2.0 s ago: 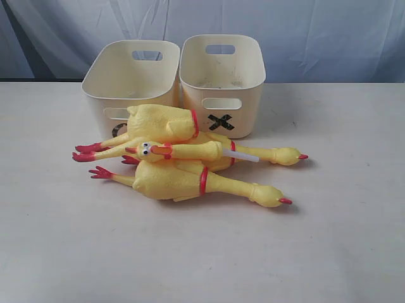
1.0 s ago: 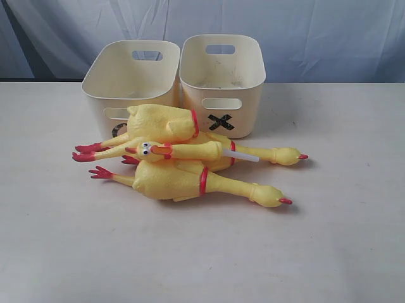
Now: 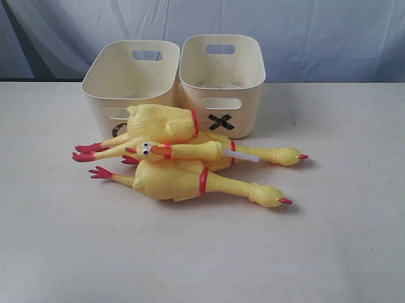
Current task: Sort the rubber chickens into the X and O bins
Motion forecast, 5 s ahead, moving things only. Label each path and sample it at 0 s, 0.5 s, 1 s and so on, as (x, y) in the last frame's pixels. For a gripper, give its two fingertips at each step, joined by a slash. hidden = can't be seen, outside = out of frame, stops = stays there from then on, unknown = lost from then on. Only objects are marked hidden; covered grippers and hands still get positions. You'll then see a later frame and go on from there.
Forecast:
robot's left gripper: outside outside outside outside outside outside outside (9, 116)/(9, 116) (22, 119)/(22, 119) (30, 107)/(31, 107) (32, 104)/(32, 104)

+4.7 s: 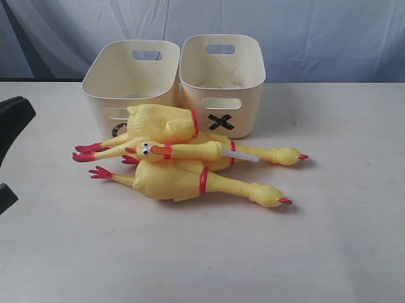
robot's left gripper: (30, 106)/(31, 107) (33, 102)/(34, 102) (41, 105)/(42, 105) (48, 121)/(48, 122) (50, 126)/(50, 127) stops
robot's right gripper: outside outside outside (393, 148)/(394, 148) (313, 178)/(313, 178) (235, 156)/(235, 155) (222, 129)/(222, 129) (180, 153)/(180, 153) (160, 184)/(171, 145) (147, 161)/(157, 131) (148, 169)/(156, 140)

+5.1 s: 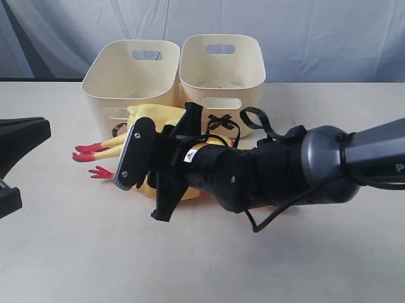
rubber chicken head and neck with white tube: (186, 151) (186, 151) (187, 144) (188, 136) (196, 118) (237, 70) (271, 30) (269, 14) (247, 19) (230, 32) (222, 41)
robot's right gripper: (148, 168)/(156, 140) (150, 167)/(157, 144) (153, 155)/(155, 149) (149, 145)/(151, 139) (161, 80)/(166, 76) (217, 17)/(223, 14) outside outside outside outside (239, 11)/(242, 13)

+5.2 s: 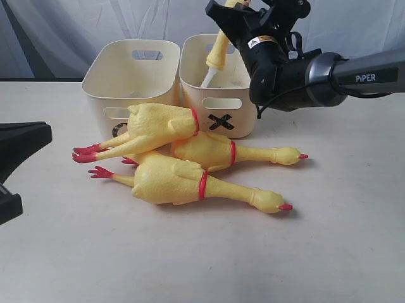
rubber chicken head and neck with white tube: (221, 43) (223, 59) (225, 75) (227, 85) (227, 85) (227, 85) hidden hidden hidden (227, 85) (227, 85)
robot's right gripper: (237, 9)/(240, 11) (229, 21)/(241, 27) (225, 17)/(242, 25) outside (222, 34)/(222, 34) (167, 107)/(169, 103) (166, 144)/(173, 104) (166, 146)/(170, 106) (163, 146)/(167, 97) (164, 148)/(165, 100) (164, 147)/(164, 98)

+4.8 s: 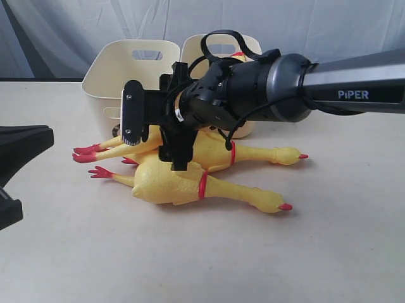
headless rubber chicken body: (147, 129) (147, 131) (147, 132) (149, 133) (150, 132) (142, 113) (153, 56) (200, 12) (214, 24) (222, 48) (229, 81)
robot's right gripper: (164, 147)/(164, 99) (164, 151)/(162, 104) (160, 151)/(158, 107) (161, 143)/(160, 119) (168, 137)/(167, 116) (161, 124)/(166, 102) (150, 57)/(167, 44) (198, 11)/(218, 8) (210, 32)/(228, 31) (221, 41)/(241, 39) (215, 38)/(241, 36)

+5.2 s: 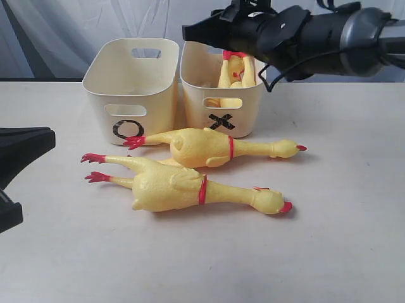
robot's left gripper: (53, 139)/(53, 139) (53, 142)/(53, 143) (53, 142)/(53, 143) (53, 142)/(53, 143) (53, 132)/(74, 155) (168, 125)/(175, 154) (235, 156)/(243, 182) (243, 175)/(251, 202) (244, 185)/(252, 212) (243, 185)/(250, 209) (247, 194)/(252, 213)
robot's right gripper: (210, 25)/(226, 23) (262, 28)/(262, 28) (307, 22)/(307, 22) (294, 76)/(294, 76) (289, 87)/(289, 87) (290, 98)/(290, 98) (305, 94)/(305, 94) (313, 95)/(313, 95) stops

